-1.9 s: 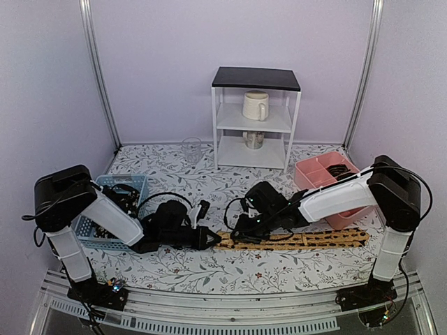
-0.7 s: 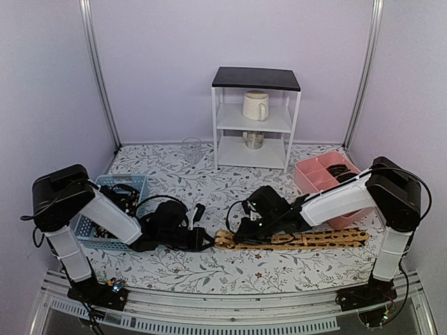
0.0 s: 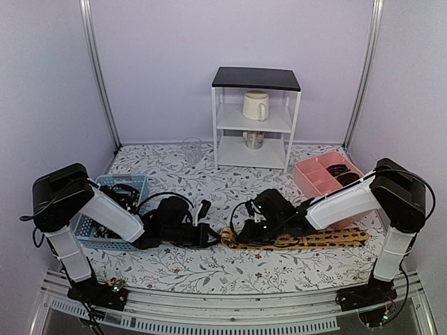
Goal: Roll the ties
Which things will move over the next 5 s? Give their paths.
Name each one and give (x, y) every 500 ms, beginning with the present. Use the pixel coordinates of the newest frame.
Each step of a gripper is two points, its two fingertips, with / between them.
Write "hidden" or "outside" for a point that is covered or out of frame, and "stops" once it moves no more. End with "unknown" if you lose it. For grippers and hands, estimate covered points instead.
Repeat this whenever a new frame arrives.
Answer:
robot's left gripper: (222, 240)/(222, 240) (229, 238)/(229, 238) (233, 238)/(234, 238) (238, 238)/(239, 238) (241, 238)/(242, 238) (241, 238)/(241, 238) (222, 238)/(223, 238) (218, 240)/(219, 240) (222, 241)/(223, 241) stops
robot's right gripper: (237, 240)/(241, 241) (242, 240)/(245, 241) (247, 239)/(250, 240) (255, 232)/(263, 233) (252, 233)/(261, 236) (251, 235)/(257, 237) (245, 238)/(250, 240) (241, 239)/(245, 241) (240, 234)/(246, 237) stops

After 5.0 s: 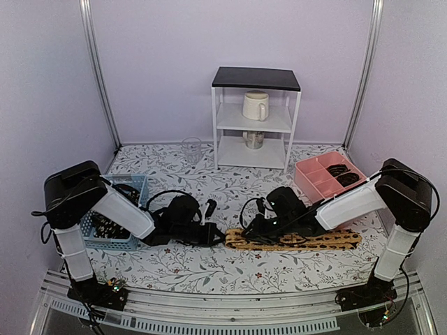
yellow patterned tie: (293, 240) (295, 240) (297, 240) (299, 240) (301, 240) (302, 241) (303, 241) (301, 241) stops
robot's left gripper: (224, 238)/(225, 238) (229, 238)/(229, 238) (234, 235)/(235, 235) (238, 236)/(238, 236) (243, 233)/(244, 233) (251, 231)/(251, 231) (257, 234)/(257, 234) (244, 209)/(256, 217) (244, 221)/(250, 243) (250, 223)/(253, 244) (256, 229)/(255, 247)
robot's right gripper: (243, 235)/(247, 237) (244, 236)/(248, 237) (248, 237)/(252, 239) (253, 237)/(257, 239) (256, 238)/(260, 239) (266, 228)/(272, 231) (267, 228)/(274, 231) (266, 234)/(270, 236) stops

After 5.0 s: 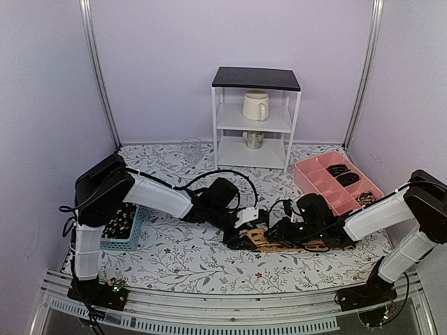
robot's left gripper: (256, 230)/(255, 248) (256, 234)/(254, 251) (257, 234)/(256, 255) (257, 239)/(257, 251) (258, 237)/(256, 255) (258, 239)/(256, 255) (235, 230)/(238, 244) (223, 240)/(223, 240) (232, 245)/(232, 245) (237, 244)/(237, 244) (243, 240)/(243, 240)
robot's right gripper: (265, 234)/(269, 236) (265, 237)/(269, 239) (264, 238)/(267, 241) (264, 241)/(267, 243) (263, 240)/(267, 243) (263, 241)/(266, 243) (259, 240)/(262, 242) (251, 241)/(255, 243) (252, 241)/(256, 243) (254, 240)/(258, 242) (259, 241)/(263, 243)

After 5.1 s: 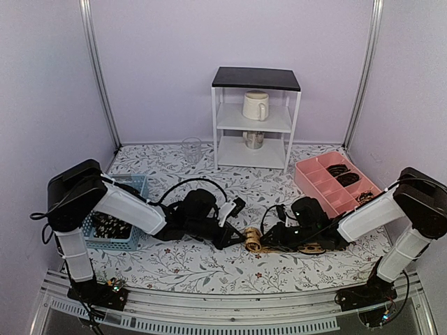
robot's left gripper: (244, 240)/(244, 240) (248, 239)/(248, 240) (251, 239)/(251, 239) (252, 238)/(252, 239) (252, 238)/(253, 238) (256, 237)/(256, 237) (261, 237)/(261, 237) (247, 233)/(248, 234) (229, 234)/(230, 234) (237, 245)/(238, 245) (246, 240)/(246, 240)
robot's right gripper: (260, 241)/(263, 243) (264, 241)/(267, 243) (266, 242)/(266, 243) (260, 244)/(261, 244) (265, 240)/(265, 240) (273, 235)/(277, 237) (269, 234)/(278, 238) (263, 238)/(268, 241) (255, 241)/(259, 243) (257, 242)/(261, 245) (262, 242)/(266, 244)

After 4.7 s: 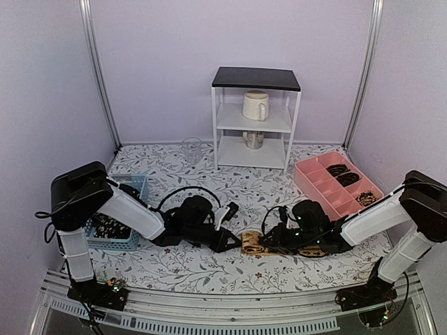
yellow patterned tie: (288, 245) (291, 246) (292, 247) (293, 248) (294, 248) (295, 248) (295, 249) (298, 249) (289, 249) stops
robot's left gripper: (241, 244)/(241, 244) (248, 238)/(249, 238) (255, 238)/(255, 238) (257, 239)/(257, 239) (257, 239)/(257, 239) (260, 239)/(260, 239) (260, 240)/(261, 240) (255, 228)/(261, 236) (244, 225)/(249, 249) (252, 236)/(255, 259) (257, 241)/(259, 261)
robot's right gripper: (259, 242)/(263, 244) (263, 242)/(267, 244) (266, 244)/(270, 246) (270, 246)/(274, 248) (274, 241)/(279, 242) (268, 234)/(278, 238) (268, 236)/(276, 240) (277, 241)/(284, 245) (263, 243)/(268, 246) stops

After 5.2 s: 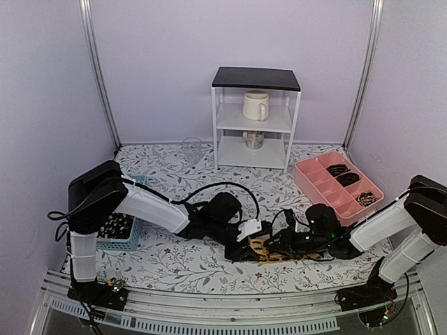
robot's left gripper: (257, 246)/(258, 259) (257, 248)/(258, 261) (257, 249)/(257, 260) (256, 249)/(256, 260) (255, 249)/(255, 261) (255, 247)/(255, 263) (255, 241)/(256, 260) (245, 238)/(248, 256) (230, 233)/(233, 237) (237, 247)/(237, 247) (246, 250)/(247, 250)
robot's right gripper: (264, 245)/(268, 248) (266, 246)/(270, 250) (277, 253)/(279, 254) (273, 250)/(274, 251) (275, 247)/(277, 248) (273, 239)/(279, 243) (266, 242)/(274, 248) (260, 239)/(267, 245) (260, 246)/(267, 251) (265, 247)/(272, 251) (267, 248)/(273, 252)

